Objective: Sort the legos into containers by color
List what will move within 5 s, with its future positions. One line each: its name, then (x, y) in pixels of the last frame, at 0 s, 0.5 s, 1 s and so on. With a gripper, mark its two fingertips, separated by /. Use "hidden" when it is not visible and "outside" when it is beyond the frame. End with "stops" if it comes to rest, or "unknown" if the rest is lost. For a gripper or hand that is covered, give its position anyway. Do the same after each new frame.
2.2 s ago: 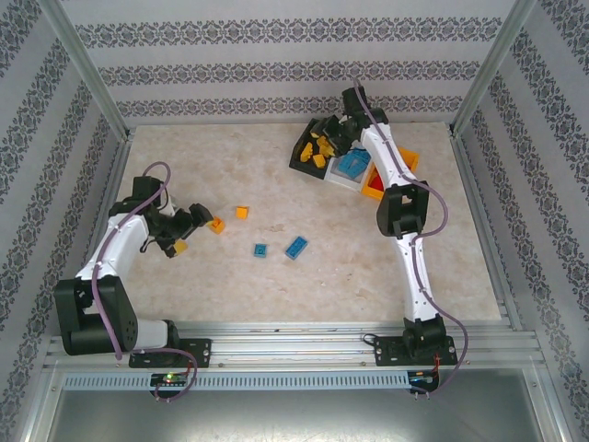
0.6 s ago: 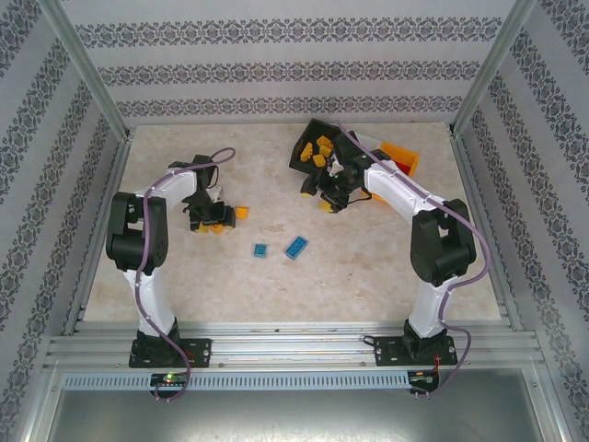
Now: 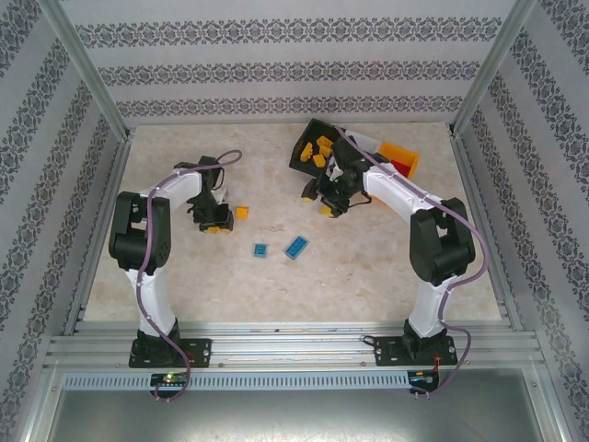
yellow lego brick: (218, 227) (220, 220) (261, 186) (303, 151) (317, 141) stops
robot's left gripper: (216, 232)/(227, 231) (222, 223)/(231, 222) (265, 168)/(271, 163) (321, 143)/(324, 136) (321, 140)/(324, 128) (316, 140)/(320, 126) (313, 147)/(319, 133) (284, 152)/(290, 138) (245, 159)/(253, 146) (222, 190)/(231, 177) (208, 224)/(220, 209)
robot's right gripper: (305, 200)/(320, 211) (313, 203)/(327, 214) (336, 214)/(351, 226) (344, 232)/(358, 245) (354, 231)/(369, 244) (354, 231)/(369, 244) (340, 229)/(356, 241) (324, 233)/(341, 244) (296, 231)/(314, 239) (282, 228)/(299, 235) (268, 217)/(287, 223)

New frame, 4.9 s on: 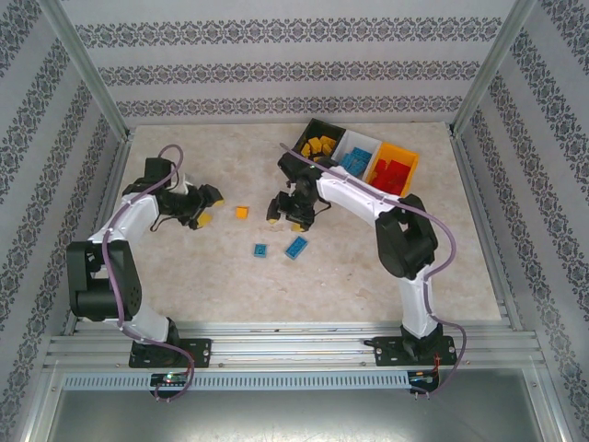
yellow lego brick: (242, 212) (242, 212) (242, 212) (242, 212) (242, 212) (249, 205) (274, 176) (303, 141) (315, 131) (321, 137) (322, 138)
robot's left gripper: (211, 216)/(222, 202) (197, 230)/(212, 214) (188, 236)/(205, 223) (224, 218)/(245, 215) (234, 214)/(252, 215) (240, 214)/(250, 214) (267, 186)/(275, 182) (301, 143)/(304, 135) (310, 137)/(313, 124) stops
robot's right gripper: (274, 222)/(292, 229) (252, 204)/(271, 208) (244, 211)/(264, 213) (286, 212)/(304, 217) (293, 221)/(312, 226) (298, 218)/(316, 224) (325, 224)/(343, 232) (340, 237)/(358, 247) (348, 225)/(365, 236) stops

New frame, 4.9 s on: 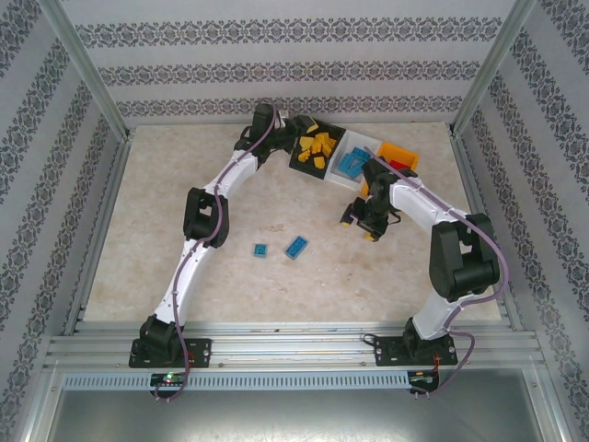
long blue lego brick: (296, 247) (296, 247) (296, 247) (296, 247) (296, 247) (296, 248) (296, 248) (310, 216) (329, 175) (347, 135) (351, 142)
robot's left gripper: (310, 138)/(314, 125) (302, 139)/(311, 128) (274, 163)/(286, 154) (234, 203)/(245, 191) (217, 219)/(228, 207) (203, 232)/(224, 212) (195, 244)/(221, 236) (193, 244)/(220, 237) (194, 245)/(220, 239) (194, 246)/(220, 240) (196, 251)/(222, 242)
robot's right gripper: (346, 226)/(363, 236) (330, 229)/(348, 238) (307, 234)/(328, 242) (300, 249)/(325, 256) (294, 240)/(318, 247) (290, 244)/(311, 253) (290, 248)/(303, 254) (294, 247)/(303, 251) (315, 194)/(324, 199) (345, 129)/(355, 134) (357, 134)/(367, 138)

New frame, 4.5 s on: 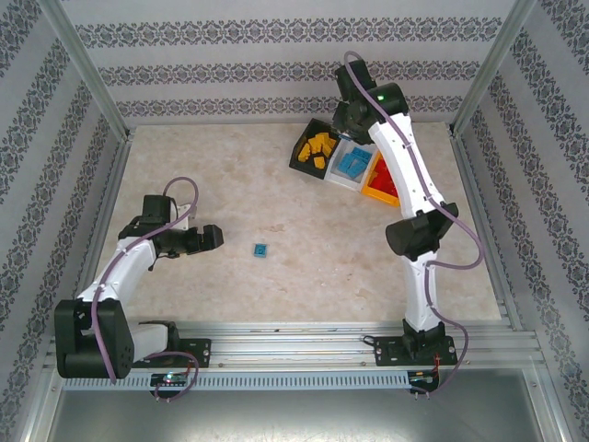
long blue lego brick: (347, 134) (351, 142) (355, 149) (356, 153) (355, 156) stops
robot's left gripper: (194, 246)/(220, 240) (196, 251)/(222, 242) (205, 242)/(230, 232) (216, 233)/(240, 224) (219, 227)/(244, 220) (217, 217)/(242, 212) (224, 212)/(249, 210) (210, 217)/(238, 218) (193, 228)/(225, 227) (188, 229)/(220, 228) (188, 231)/(220, 229)
robot's right gripper: (344, 129)/(355, 133) (357, 133)/(366, 138) (357, 145)/(365, 151) (352, 143)/(365, 154) (355, 136)/(369, 147) (330, 138)/(359, 148) (290, 191)/(314, 172) (272, 242)/(283, 215) (266, 253)/(275, 228) (261, 260)/(268, 236) (259, 256)/(264, 238)

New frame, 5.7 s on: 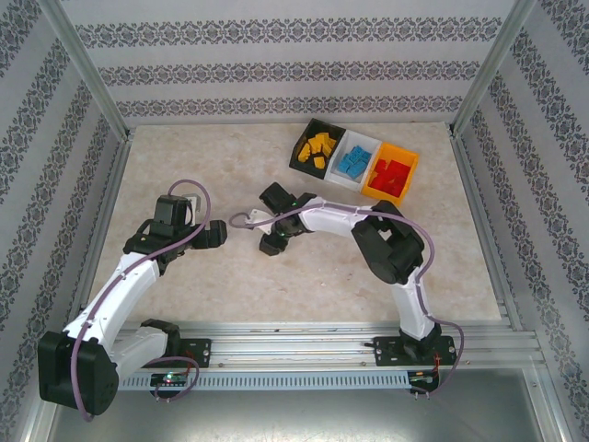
robot's left gripper: (188, 231)/(220, 230) (192, 230)/(223, 228) (207, 221)/(236, 219) (224, 209)/(250, 208) (231, 202)/(256, 200) (232, 202)/(257, 199) (232, 202)/(257, 199) (247, 203)/(271, 202) (293, 203)/(315, 211) (306, 203)/(327, 214) (308, 201)/(329, 212)
robot's right gripper: (265, 249)/(269, 242) (288, 199)/(294, 195) (318, 146)/(325, 146) (333, 121)/(340, 124) (333, 128)/(340, 132) (336, 137)/(342, 141) (347, 145)/(352, 150) (354, 145)/(360, 150) (356, 147)/(362, 152) (358, 135)/(369, 146) (362, 140)/(372, 151)

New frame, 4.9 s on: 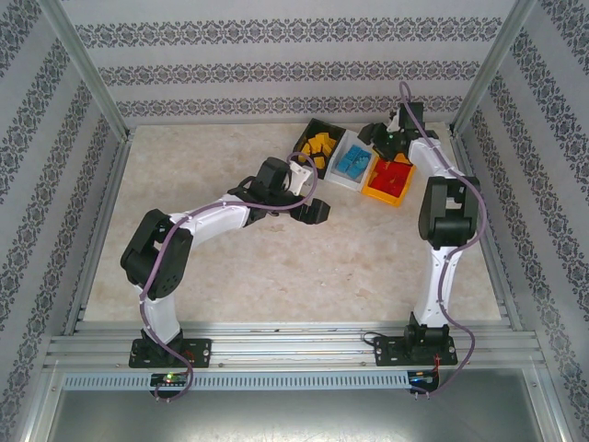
robot's left gripper: (307, 200)/(328, 211) (307, 200)/(328, 211) (295, 193)/(319, 206) (274, 200)/(301, 211) (214, 189)/(248, 194) (183, 196)/(217, 195) (168, 205)/(201, 202) (169, 209)/(200, 206) (175, 205)/(206, 205) (172, 210)/(203, 209) (169, 209)/(201, 207)
robot's right gripper: (361, 138)/(372, 148) (367, 138)/(379, 148) (359, 163)/(373, 169) (374, 187)/(396, 188) (402, 191)/(426, 197) (404, 200)/(428, 206) (396, 200)/(418, 208) (396, 189)/(417, 197) (392, 188)/(418, 196) (385, 188)/(411, 195) (379, 193)/(407, 196)

